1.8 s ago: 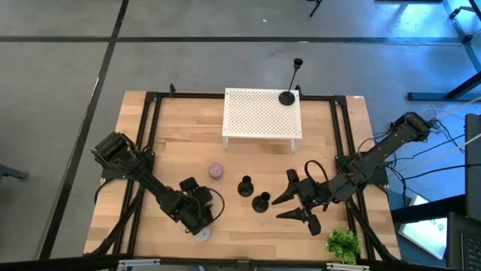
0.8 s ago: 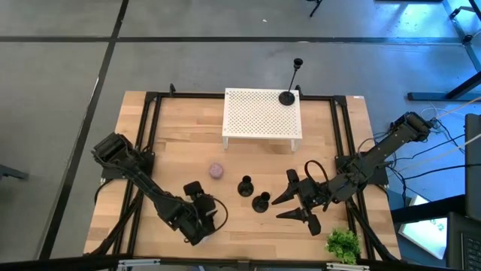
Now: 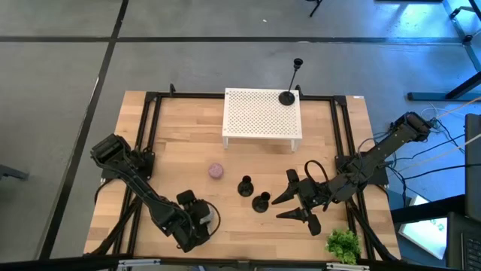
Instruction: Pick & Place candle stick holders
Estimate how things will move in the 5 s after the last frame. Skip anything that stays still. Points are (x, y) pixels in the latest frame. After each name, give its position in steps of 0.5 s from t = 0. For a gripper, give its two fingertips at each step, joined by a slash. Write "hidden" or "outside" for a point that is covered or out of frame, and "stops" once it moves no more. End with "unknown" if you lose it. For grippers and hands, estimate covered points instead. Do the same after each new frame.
round grey candle: (206, 215) (206, 215) (206, 215) (206, 215) (203, 216) (202, 217) (203, 217) (203, 217) (203, 217) hidden (227, 129)
robot's left gripper: (205, 208)/(210, 221) (205, 208)/(210, 220) (204, 205)/(209, 218) (205, 205)/(210, 218) (202, 205)/(208, 218) (199, 205)/(207, 221) (197, 207)/(205, 223) (199, 205)/(206, 221) (199, 203)/(206, 217) (209, 169)/(215, 183) (225, 119)/(231, 131)

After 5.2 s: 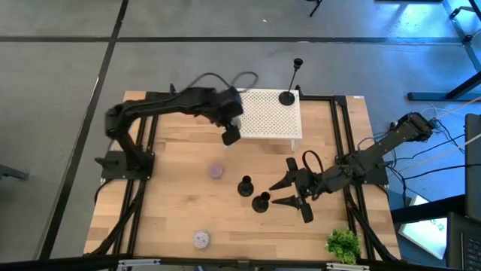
robot's left gripper: (233, 119)/(237, 132) (235, 114)/(240, 127) (235, 113)/(239, 126) (235, 116)/(239, 130) (236, 115)/(239, 129) (235, 114)/(239, 129) (234, 114)/(238, 129) (235, 114)/(238, 129) (234, 111)/(238, 130) (234, 110)/(238, 129) (239, 107)/(242, 127)

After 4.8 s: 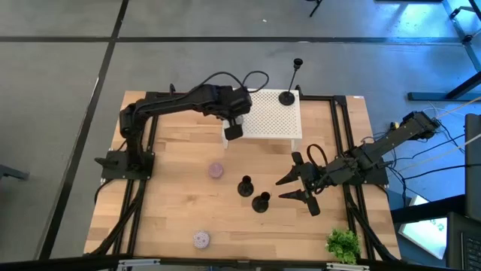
robot's left gripper: (234, 106)/(238, 126) (243, 117)/(244, 140) (240, 163)/(235, 188) (229, 203)/(224, 229) (226, 189)/(227, 213) (214, 175)/(207, 200) (207, 166)/(201, 189) (210, 152)/(210, 175) (213, 150)/(212, 173) (206, 138)/(201, 164) (216, 144)/(206, 169)
robot's right gripper: (279, 196)/(277, 184) (279, 196)/(276, 184) (279, 196)/(276, 184) (280, 196)/(276, 184) (273, 174)/(271, 162) (276, 163)/(270, 151) (305, 180)/(294, 170) (288, 160)/(280, 150) (283, 139)/(281, 128) (280, 138)/(279, 127) (290, 127)/(292, 119)

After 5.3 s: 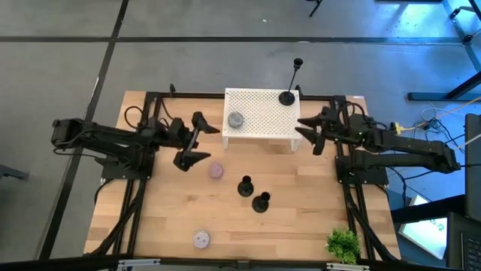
robot's left gripper: (219, 132)/(211, 154) (224, 144)/(213, 165) (223, 154)/(210, 174) stops
robot's right gripper: (295, 129)/(297, 121) (294, 142)/(293, 134) (287, 164)/(285, 155) (283, 182)/(281, 173) (275, 195)/(272, 187) (270, 199)/(267, 190) (268, 200)/(265, 191) (264, 203)/(261, 193) (260, 209)/(257, 200) (258, 208)/(256, 203) (257, 201)/(257, 201)

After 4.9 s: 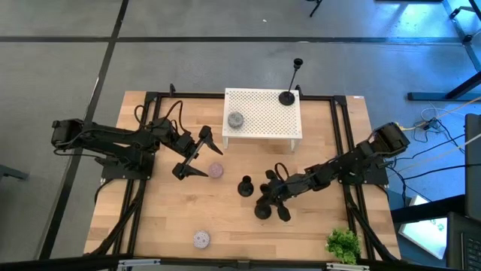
black candlestick holder: (263, 204) (264, 194) (263, 168) (262, 150) (261, 143) (257, 146) (253, 149) (253, 151) (251, 153) stops
robot's left gripper: (222, 154)/(209, 175) (223, 151)/(211, 172) (230, 135)/(228, 158) (241, 135)/(245, 158) (249, 139)/(255, 161) (249, 141)/(254, 158) (251, 143)/(255, 159) (253, 148)/(255, 160) (254, 152)/(255, 159) stops
robot's right gripper: (257, 202)/(257, 202) (262, 194)/(262, 194) (258, 161)/(258, 160) (260, 139)/(260, 139) (257, 138)/(257, 137) (253, 142)/(253, 142) (248, 145)/(249, 144) (248, 147)/(248, 147) (246, 150)/(246, 149) (246, 151)/(247, 149) (244, 161)/(248, 149)

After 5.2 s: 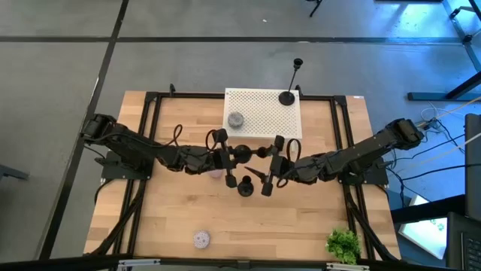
black candlestick holder: (249, 154) (248, 154) (255, 131) (263, 108) (270, 84) (269, 86) (262, 87) stops
robot's left gripper: (251, 151)/(251, 152) (250, 154)/(250, 154) (252, 141)/(252, 142) (255, 88)/(255, 89) (273, 86)/(273, 86) (272, 87)/(272, 87) (265, 89)/(265, 89) (264, 91)/(264, 91) (264, 91)/(264, 91) (264, 87)/(264, 87) (264, 87)/(264, 87)
robot's right gripper: (245, 168)/(249, 153) (257, 166)/(262, 150) (279, 163)/(281, 147) (300, 162)/(295, 145) (301, 162)/(295, 146) (302, 164)/(296, 148) stops

